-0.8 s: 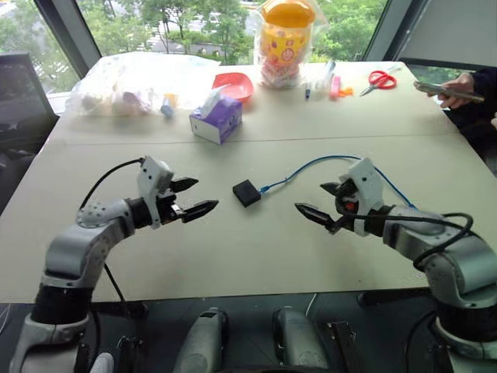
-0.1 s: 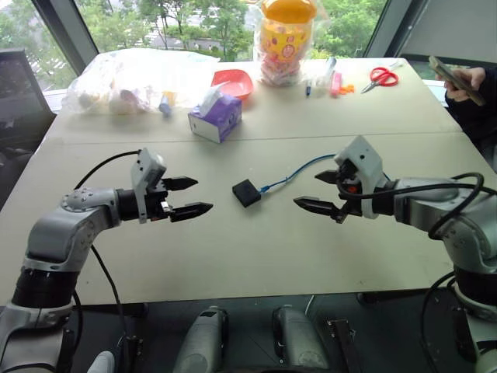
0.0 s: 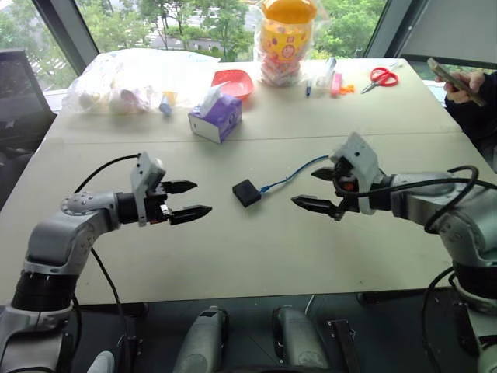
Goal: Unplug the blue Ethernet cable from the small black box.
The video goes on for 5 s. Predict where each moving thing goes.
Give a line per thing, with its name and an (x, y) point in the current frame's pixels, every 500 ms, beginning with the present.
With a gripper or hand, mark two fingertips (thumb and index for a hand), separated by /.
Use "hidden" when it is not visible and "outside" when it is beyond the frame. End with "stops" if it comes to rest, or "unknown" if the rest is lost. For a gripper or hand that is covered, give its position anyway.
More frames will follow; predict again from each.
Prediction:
small black box: (246, 193) (246, 193) (242, 188) (243, 166) (237, 161) (231, 165) (225, 173) (227, 171) (229, 171) (228, 175) (228, 179)
blue Ethernet cable: (342, 158) (342, 158) (341, 159) (340, 163) (339, 171) (339, 176) (330, 179) (330, 179) (330, 179) (329, 185) (328, 187)
smartphone: (457, 82) (468, 74) (468, 71) (466, 73) (464, 75) (464, 77) stops
left gripper: (197, 185)/(212, 208) (199, 179)/(216, 203) (198, 177)/(216, 201) (203, 165)/(221, 184) (226, 157)/(237, 170) (236, 161)/(239, 167) (231, 170)/(233, 177) (232, 168)/(235, 175) (233, 168)/(235, 175) (233, 172)/(234, 180) (232, 176)/(234, 184)
right gripper: (311, 173)/(291, 199) (285, 173)/(273, 198) (265, 180)/(260, 194) (263, 169)/(261, 174) (261, 162)/(260, 168) (257, 165)/(256, 172) (259, 141)/(246, 177) (251, 163)/(242, 184) (248, 174)/(241, 187) (248, 180)/(242, 191) (247, 182)/(241, 195)
human hand: (452, 74)/(436, 78) (465, 65)/(448, 70) (466, 61)/(449, 67) (462, 62)/(446, 69) (459, 65)/(444, 71) (459, 67)/(443, 73) stops

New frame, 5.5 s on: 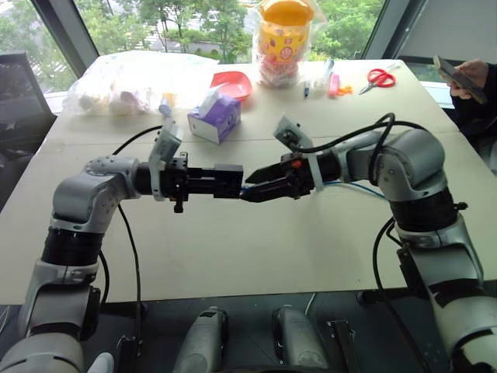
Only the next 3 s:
small black box: (228, 181) (227, 182) (226, 181) (223, 179) (228, 178) (245, 179) (250, 180)
blue Ethernet cable: (328, 183) (328, 187) (327, 188) (332, 182) (368, 172) (398, 167) (400, 169)
left gripper: (232, 178)/(234, 186) (232, 178)/(233, 186) (230, 177)/(232, 185) (228, 175)/(229, 183) (234, 174)/(235, 183) (249, 174)/(252, 184) (252, 174)/(261, 189)
right gripper: (245, 181)/(240, 197) (246, 186)/(241, 197) (244, 186)/(241, 193) (253, 182)/(250, 188) (282, 170)/(280, 175) (306, 155)/(299, 167) (322, 161)/(306, 179)
human hand: (455, 68)/(440, 75) (466, 76)/(439, 75) (463, 74)/(438, 75) (453, 68)/(436, 74) (456, 69)/(439, 74) (459, 70)/(442, 75) (458, 73)/(438, 75)

